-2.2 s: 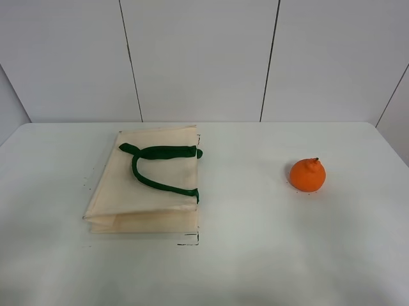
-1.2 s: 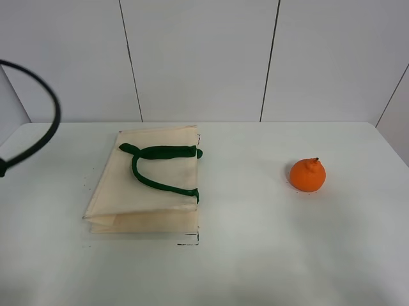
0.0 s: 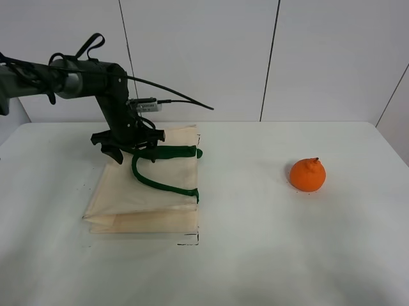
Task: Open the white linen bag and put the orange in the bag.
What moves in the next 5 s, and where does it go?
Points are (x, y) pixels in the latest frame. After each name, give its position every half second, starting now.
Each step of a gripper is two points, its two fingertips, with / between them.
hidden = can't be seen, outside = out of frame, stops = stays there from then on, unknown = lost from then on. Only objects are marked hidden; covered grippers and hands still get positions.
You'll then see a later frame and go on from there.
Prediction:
white linen bag with green handles: (148, 180) (148, 180) (147, 179) (146, 172) (148, 162) (151, 158) stops
orange: (307, 175) (307, 175) (307, 175) (307, 175) (307, 175) (307, 175) (307, 175) (307, 175) (307, 176) (305, 150) (276, 97)
left gripper: (120, 164)/(154, 162) (126, 153)/(146, 151) (132, 142)/(139, 141) (123, 85)/(128, 84) (111, 46)/(116, 45) (109, 38)/(115, 37) stops
right gripper: outside outside outside outside outside (325, 154)/(370, 152) (292, 158)/(329, 155) (298, 164)/(335, 161) (298, 174)/(327, 168) (297, 154)/(320, 146) (271, 101)/(295, 91)

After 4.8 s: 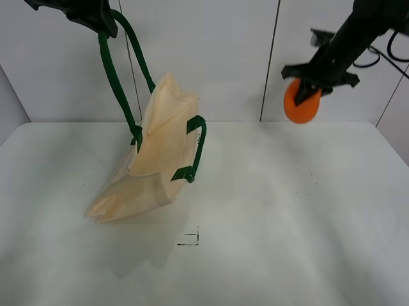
orange: (302, 101) (224, 89) (179, 124) (157, 147) (150, 162) (146, 172) stops
right gripper: (297, 105)/(320, 96) (219, 94)/(244, 83) (175, 127)/(196, 118) (174, 139)/(198, 130) (202, 136)/(232, 127) (238, 131)/(272, 124) (287, 122)/(322, 120) (305, 126)/(347, 123) (341, 165)/(382, 163) outside outside

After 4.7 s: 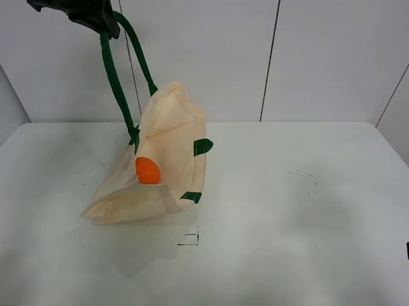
white linen bag with green handles: (156, 163) (156, 163) (157, 168) (158, 174) stops
left gripper: (112, 39)/(118, 38) (112, 39)/(118, 38) (119, 60)/(125, 59) (133, 101)/(142, 100) (134, 138)/(157, 139) (89, 137)/(123, 136) (55, 139)/(91, 136) (16, 180)/(50, 176) outside outside outside

